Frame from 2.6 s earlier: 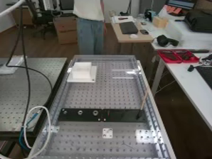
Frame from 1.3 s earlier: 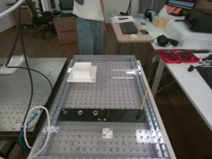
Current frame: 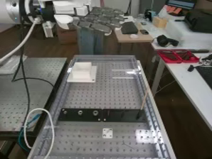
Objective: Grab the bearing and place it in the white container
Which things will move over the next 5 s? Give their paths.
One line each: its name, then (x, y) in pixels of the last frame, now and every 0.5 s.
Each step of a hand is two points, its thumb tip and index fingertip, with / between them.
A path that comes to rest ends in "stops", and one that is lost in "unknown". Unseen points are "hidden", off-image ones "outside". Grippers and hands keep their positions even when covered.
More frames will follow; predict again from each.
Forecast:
five-fingered robot hand: (97, 17)/(123, 13) (92, 40)/(118, 40) (88, 63)/(114, 63) (85, 79)/(109, 82) (87, 86)/(107, 89) (88, 93)/(105, 95) (90, 100)/(103, 100) (92, 105)/(102, 105) (93, 109)/(101, 109) (93, 111)/(101, 111) (93, 112)/(100, 112)
human hand, black glove on the left: outside outside (100, 2)/(106, 4) (100, 6)/(105, 10) (100, 9)/(106, 11) (101, 11)/(107, 13) (102, 14)/(108, 16) (104, 18)/(109, 19) (104, 20)/(109, 21) (105, 21)/(109, 23) (105, 22)/(109, 24)

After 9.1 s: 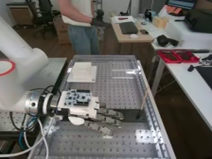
five-fingered robot hand: (93, 113)/(98, 113) (93, 113)/(98, 113) (93, 113)/(98, 113) (95, 106)/(100, 106) (98, 95)/(103, 95) (99, 82)/(104, 82) (96, 66)/(100, 66) (89, 60)/(93, 60) (80, 56)/(84, 56) (80, 62)/(84, 62) (80, 65)/(89, 65)
human hand, black glove on the left: (105, 24)/(108, 25) (105, 24)/(108, 25) (105, 24)/(108, 25) (105, 20)/(108, 21) (105, 13)/(108, 14) (104, 7)/(107, 7) (101, 4)/(104, 4) (96, 4)/(100, 4) (91, 5)/(94, 6) (93, 11)/(96, 12) (91, 10)/(97, 11)
human hand, bare on the right: outside outside outside outside outside (102, 32)/(103, 36) (103, 31)/(105, 34) (99, 31)/(100, 34) (93, 31)/(94, 34) stops

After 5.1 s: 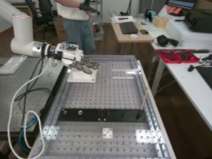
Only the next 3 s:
five-fingered robot hand: (80, 66)/(90, 66) (81, 53)/(95, 51) (85, 38)/(104, 36) (93, 34)/(114, 31) (97, 31)/(119, 29) (99, 30)/(120, 28) (100, 29)/(122, 27)
human hand, bare on the right: (94, 30)/(95, 34) (112, 25)/(117, 25) (121, 29)/(128, 28) (121, 29)/(128, 28) outside outside outside

